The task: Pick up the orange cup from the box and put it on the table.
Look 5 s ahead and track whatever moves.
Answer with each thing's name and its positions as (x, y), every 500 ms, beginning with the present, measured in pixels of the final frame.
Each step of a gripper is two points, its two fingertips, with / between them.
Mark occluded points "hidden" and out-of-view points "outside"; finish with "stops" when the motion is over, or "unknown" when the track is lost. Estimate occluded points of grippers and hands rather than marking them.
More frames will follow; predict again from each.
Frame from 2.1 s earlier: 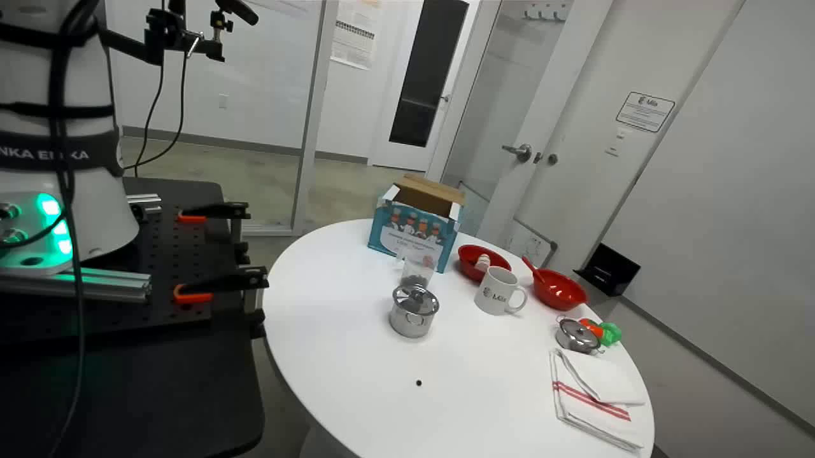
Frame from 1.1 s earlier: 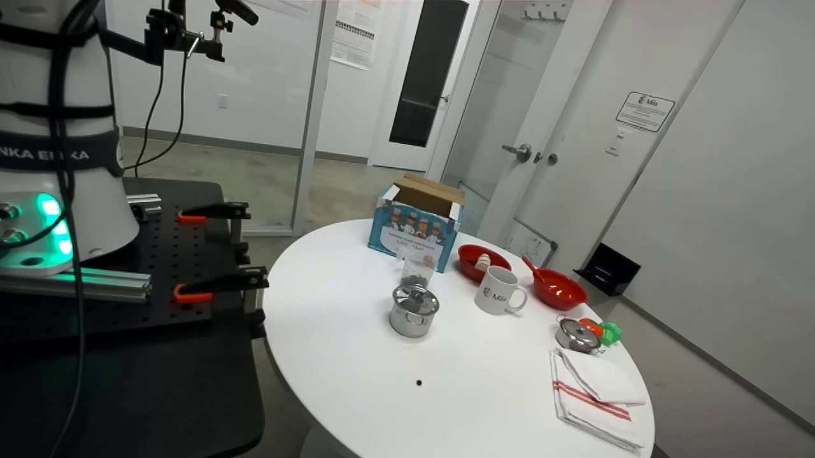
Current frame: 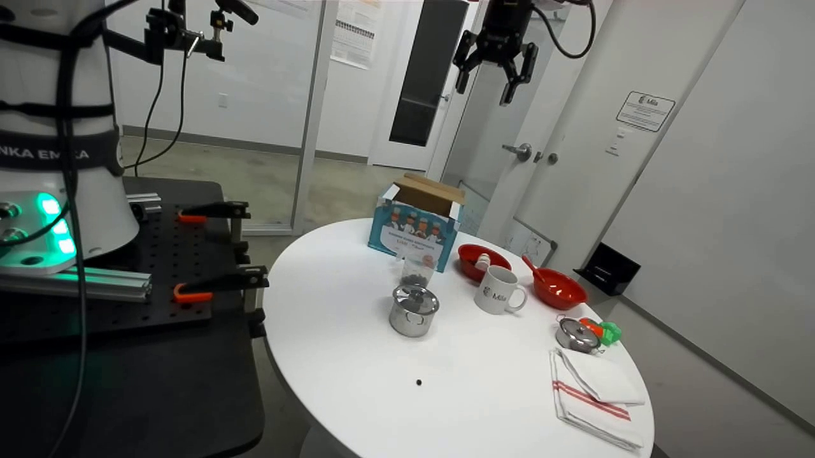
gripper: (502, 108)/(463, 97) (472, 140)/(437, 130) (468, 151)/(432, 140) (444, 174)/(411, 157) (439, 172)/(408, 157) (434, 181)/(405, 167) (429, 185)/(402, 171) (434, 197)/(409, 182) (435, 209)/(412, 193) (422, 216)/(400, 200) (422, 226)/(400, 211)

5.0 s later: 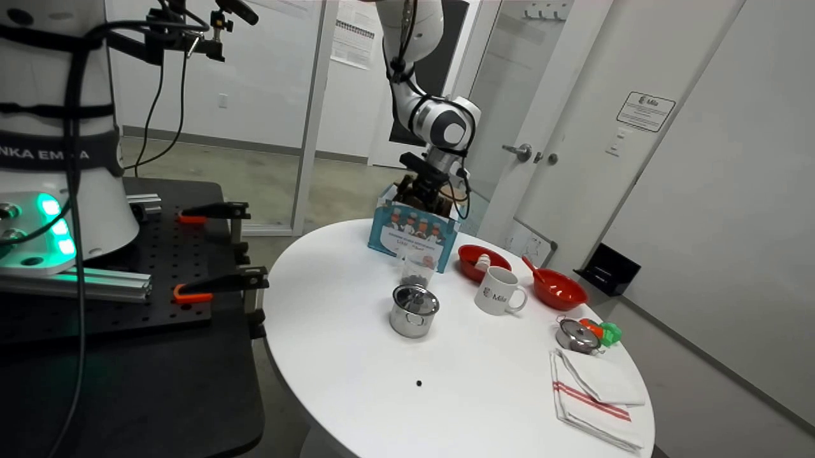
gripper: (422, 226)/(400, 211) (421, 228)/(399, 213) (416, 233)/(393, 218) (416, 225)/(395, 215) (410, 228)/(403, 224) (414, 231)/(412, 230) (415, 223)/(412, 222) (412, 208)/(410, 207) (412, 204)/(410, 203) (407, 217)/(401, 213) (419, 221)/(399, 209)

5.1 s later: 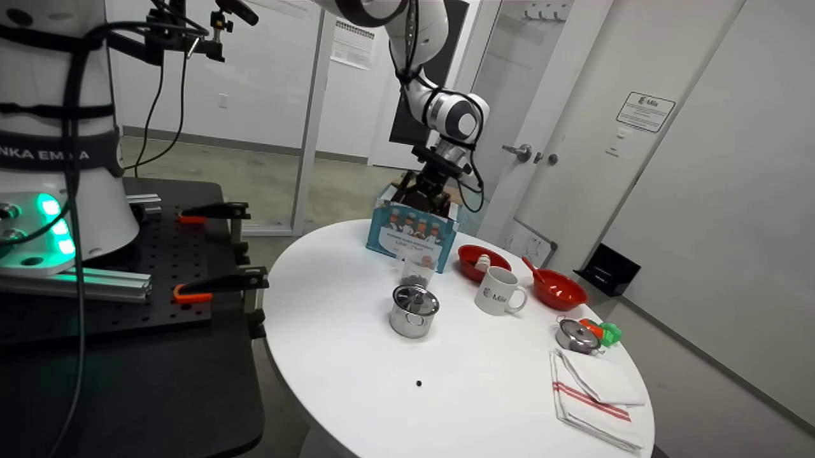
orange-red cup: hidden hidden hidden hidden hidden hidden hidden (439, 196) (459, 177) (484, 161) (477, 172)
gripper: (423, 222)/(401, 208) (437, 225)/(413, 210) (432, 232)/(409, 217) (422, 233)/(403, 220) (415, 223)/(409, 219) (412, 221)/(410, 220) (421, 213)/(420, 212) (434, 189)/(432, 188) (459, 161)/(457, 160) (486, 145)/(485, 145) (493, 147)/(492, 147)

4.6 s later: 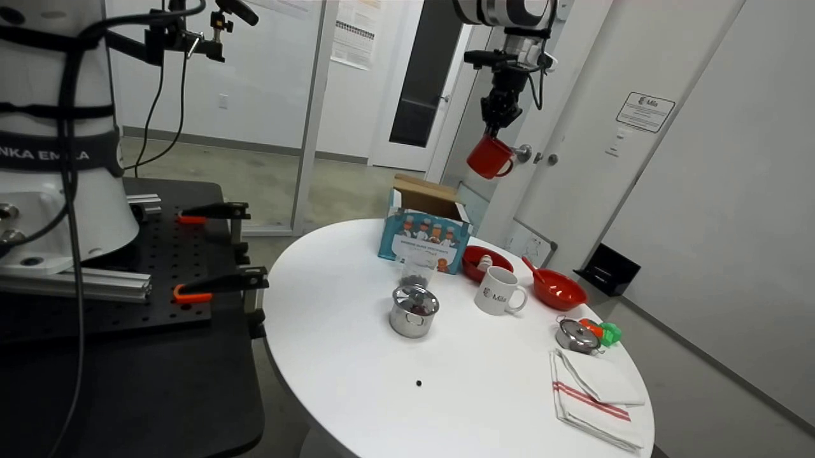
orange-red cup: (489, 158) (474, 176) (452, 207) (426, 249) (410, 268) (397, 268) (387, 269) (393, 270) (400, 270) stops
gripper: (489, 144)/(488, 143) (491, 151)/(490, 151) (466, 193)/(466, 192) (436, 256)/(437, 256) (422, 243)/(424, 243) (381, 221)/(381, 220) (393, 259)/(393, 259) (408, 263)/(407, 262) (408, 263)/(400, 256) (413, 255)/(397, 241) (409, 235)/(391, 218)

